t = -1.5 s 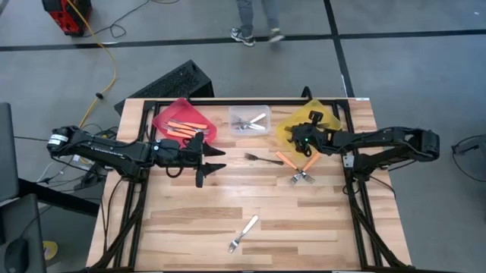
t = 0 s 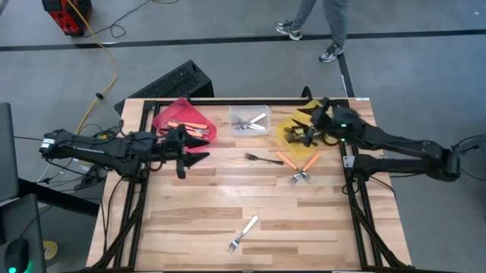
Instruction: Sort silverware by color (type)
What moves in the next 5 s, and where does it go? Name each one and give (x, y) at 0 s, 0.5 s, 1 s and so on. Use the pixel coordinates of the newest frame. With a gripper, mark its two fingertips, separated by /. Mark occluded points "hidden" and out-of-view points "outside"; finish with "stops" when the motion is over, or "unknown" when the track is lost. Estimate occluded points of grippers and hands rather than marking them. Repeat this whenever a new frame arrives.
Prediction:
robot's left gripper: (210, 143)/(211, 153) (191, 133)/(192, 142) (186, 130)/(187, 140) (190, 137)/(191, 146) (192, 142)/(194, 151) (193, 142)/(195, 150) (197, 145)/(198, 153) (200, 147)/(202, 155) (209, 154)/(211, 162) (222, 158)/(224, 166) (244, 164)/(247, 174)
robot's right gripper: (292, 120)/(298, 110) (316, 137)/(316, 125) (336, 146)/(335, 134) (329, 148)/(328, 137) stops

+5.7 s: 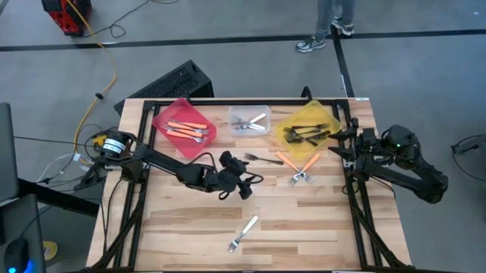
robot's left gripper: (250, 163)/(257, 175) (242, 158)/(251, 167) (239, 155)/(248, 163) (246, 154)/(253, 164) (240, 147)/(249, 156) (236, 142)/(245, 149) (236, 145)/(245, 152) (237, 150)/(246, 157) (242, 150)/(251, 156) stops

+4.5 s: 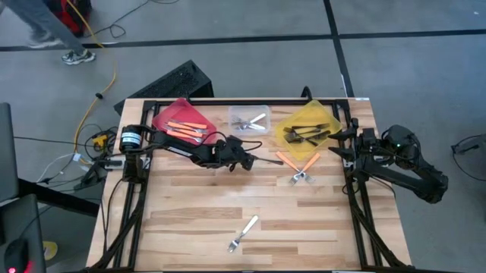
dark metal fork: (264, 159) (264, 159) (264, 159) (264, 159) (265, 160) (270, 163) (270, 163) (268, 164) (262, 162) (256, 161) (250, 160)
robot's left gripper: (240, 149)/(250, 154) (241, 151)/(250, 156) (244, 152)/(254, 157) (247, 156)/(254, 159) (249, 157)/(251, 158) (253, 160)/(253, 160) (253, 161)/(253, 161) (253, 162)/(253, 162) (251, 161)/(251, 161) (246, 156)/(246, 156) (246, 155)/(247, 155)

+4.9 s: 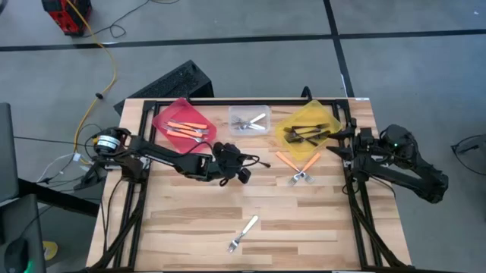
dark metal fork: (251, 160) (246, 162) (241, 164) stops
robot's left gripper: (246, 155)/(247, 155) (246, 155)/(246, 155) (236, 159)/(238, 163) (232, 155)/(236, 165) (227, 155)/(231, 165) (223, 153)/(227, 164) (211, 148)/(216, 159) (194, 148)/(200, 158) stops
robot's right gripper: (326, 147)/(325, 136) (307, 143)/(309, 133) (296, 151)/(297, 140) (281, 155)/(283, 143) (262, 160)/(265, 148) (240, 165)/(242, 153) (233, 165)/(235, 154) (232, 161)/(235, 150) (228, 161)/(231, 151) (229, 165)/(232, 155) (232, 163)/(232, 161)

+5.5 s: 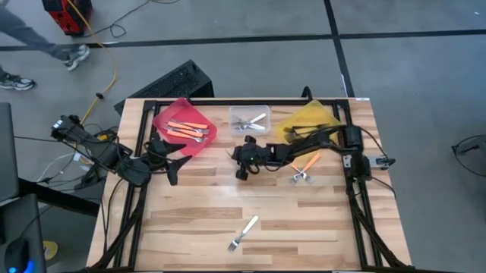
dark metal fork: (240, 161) hidden hidden hidden hidden hidden hidden hidden hidden hidden (308, 130)
robot's left gripper: (186, 145)/(192, 155) (183, 147)/(188, 156) (182, 153)/(186, 164) stops
robot's right gripper: (232, 158)/(232, 158) (238, 140)/(238, 139) (276, 125)/(276, 125) (293, 136)/(293, 135) (294, 141)/(294, 141) (296, 139)/(296, 139) (295, 137)/(295, 137) (296, 142)/(296, 141) (298, 139)/(299, 137) (298, 136)/(300, 131) (299, 127)/(300, 121)

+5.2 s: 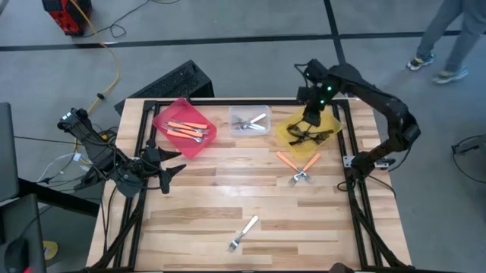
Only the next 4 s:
robot's right gripper: (303, 123)/(304, 118) (331, 128)/(333, 123) (355, 144)/(356, 139) (338, 162)/(339, 158) (322, 156)/(320, 151) (306, 173)/(303, 167) (304, 186)/(301, 176) (296, 197)/(291, 185) (306, 184)/(302, 173)

